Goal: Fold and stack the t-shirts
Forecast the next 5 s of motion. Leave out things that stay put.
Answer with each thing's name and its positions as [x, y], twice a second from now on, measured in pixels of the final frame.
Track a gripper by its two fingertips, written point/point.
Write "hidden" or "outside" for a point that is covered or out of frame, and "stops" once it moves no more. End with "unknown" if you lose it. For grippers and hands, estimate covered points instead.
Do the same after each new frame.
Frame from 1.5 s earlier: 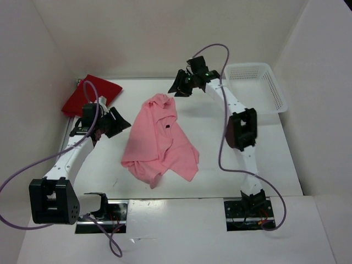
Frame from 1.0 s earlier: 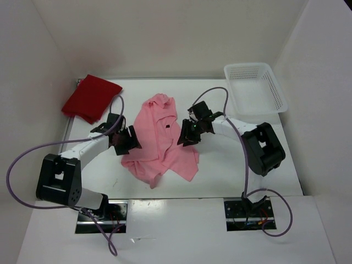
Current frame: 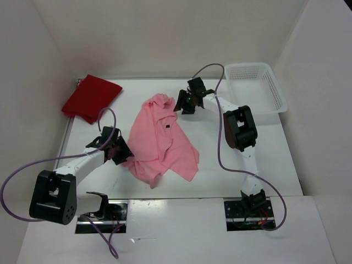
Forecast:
pink t-shirt: [159, 143] [159, 143] [159, 142] [167, 122] [173, 102] [167, 112] [162, 122] stops
left gripper: [134, 156]/[127, 161] [134, 151]/[126, 157] [135, 148]/[125, 153] [122, 126]/[120, 128] [112, 101]/[111, 103] [120, 102]/[117, 104] [126, 104]/[123, 106] [122, 120]/[117, 125] [125, 137]/[118, 144] [121, 130]/[112, 139] [123, 137]/[114, 144]
right gripper: [174, 111]/[181, 114] [174, 111]/[179, 113] [174, 111]/[176, 112] [194, 87]/[196, 88] [213, 61]/[214, 63] [205, 74]/[206, 76] [199, 87]/[200, 88] [206, 93]/[207, 94] [203, 127]/[205, 128] [202, 129]/[207, 132] [204, 134]/[207, 136]

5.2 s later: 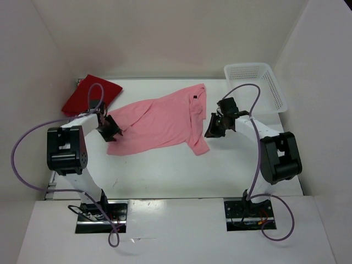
pink t-shirt: [159, 122] [160, 121] [160, 120] [161, 119] [161, 119] [161, 120] [161, 120] [160, 120] [160, 120] [166, 110] [182, 98]
left gripper: [123, 135]/[116, 141] [119, 137]/[114, 142] [116, 138]/[111, 144] [113, 138]/[110, 144] [112, 137]/[111, 139] [112, 136]/[111, 138] [112, 136]/[111, 138] [113, 136]/[112, 137] [113, 135]/[112, 137] [100, 104]/[99, 106] [81, 59]/[80, 61]
right gripper: [204, 136]/[206, 137] [203, 135]/[206, 136] [203, 134]/[205, 135] [203, 134]/[206, 136] [205, 140]/[212, 145] [205, 150]/[211, 154] [198, 152]/[205, 154] [191, 153]/[198, 154] [192, 149]/[196, 150] [210, 104]/[212, 106] [240, 40]/[242, 43]

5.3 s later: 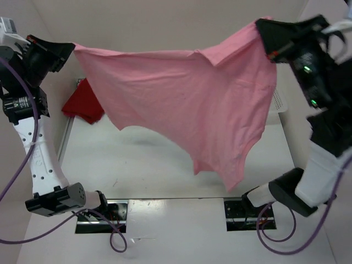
pink t-shirt: [191, 97] [160, 98] [158, 77] [164, 105] [168, 117] [168, 124] [168, 117] stops
left gripper: [75, 45]/[74, 47] [88, 59]/[87, 62] [91, 61]/[90, 63] [107, 117]/[106, 119] [109, 140]/[108, 141] [110, 143]/[109, 144] [110, 134]/[109, 136] [111, 127]/[110, 129] [113, 122]/[107, 131] [113, 133]/[108, 140] [115, 140]/[113, 142]
right gripper: [255, 21]/[257, 24] [215, 34]/[216, 37] [219, 47]/[221, 49] [216, 120]/[217, 121] [218, 150]/[220, 152] [219, 148]/[220, 149] [216, 121]/[218, 123] [215, 114]/[217, 115] [214, 108]/[216, 111] [220, 112]/[222, 114] [221, 135]/[227, 139]

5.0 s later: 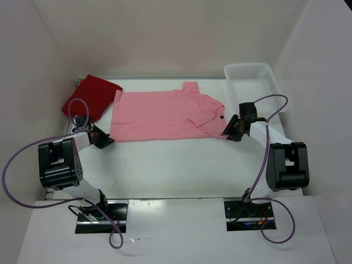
pink t-shirt: [168, 115] [168, 115] [161, 118] [159, 119] [159, 119] [159, 119] [159, 119] [159, 119] [160, 122] [161, 125] [162, 129]
left gripper: [115, 140]/[113, 142] [115, 140]/[113, 142] [105, 145]/[104, 146] [103, 145]/[102, 147] [103, 145]/[102, 146] [103, 145]/[102, 146] [103, 145]/[102, 146] [104, 145]/[103, 146] [107, 142]/[106, 143] [113, 137]/[111, 139] [118, 133]/[116, 134]
right gripper: [221, 135]/[227, 139] [222, 136]/[227, 140] [219, 129]/[225, 134] [214, 132]/[219, 136] [213, 135]/[216, 137] [215, 130]/[217, 131] [218, 124]/[220, 126] [217, 133]/[221, 136] [214, 139]/[219, 142] [212, 140]/[216, 142] [210, 141]/[212, 142]

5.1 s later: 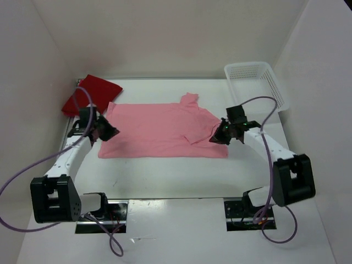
left gripper: [120, 131]/[118, 133] [154, 141]/[152, 143] [158, 147]/[156, 149] [157, 150]/[154, 152] [156, 152]/[153, 154] [155, 153]/[153, 154] [154, 153]/[152, 154] [154, 153]/[152, 155] [153, 152]/[151, 154] [150, 150]/[148, 152] [144, 146]/[141, 148]
right gripper: [209, 141]/[211, 142] [196, 137]/[201, 141] [195, 137]/[200, 141] [193, 133]/[197, 136] [192, 125]/[193, 127] [197, 127]/[199, 129] [202, 129]/[204, 130] [205, 128]/[207, 130] [199, 120]/[201, 121] [201, 123]/[202, 125] [194, 141]/[196, 142]

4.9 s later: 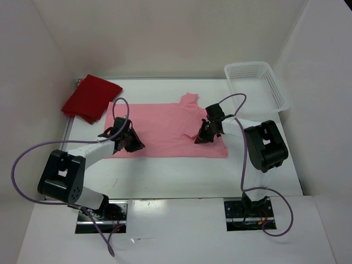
pink t-shirt: [163, 130] [163, 130] [163, 131] [166, 137] [167, 141] stops
left gripper: [145, 146]/[142, 148] [141, 146]/[137, 148] [141, 151]/[137, 154] [143, 161]/[138, 165] [133, 137]/[130, 139] [120, 120]/[117, 123] [118, 117]/[114, 120] [120, 122]/[116, 126] [122, 126]/[118, 129] [121, 124]/[116, 128] [119, 121]/[115, 125]
right gripper: [194, 142]/[196, 144] [191, 135]/[193, 136] [184, 147]/[186, 148] [189, 158]/[191, 159] [190, 149]/[191, 150] [201, 110]/[202, 111] [199, 101]/[203, 104] [180, 108]/[187, 111] [179, 116]/[184, 118] [184, 110]/[189, 113] [189, 105]/[195, 108]

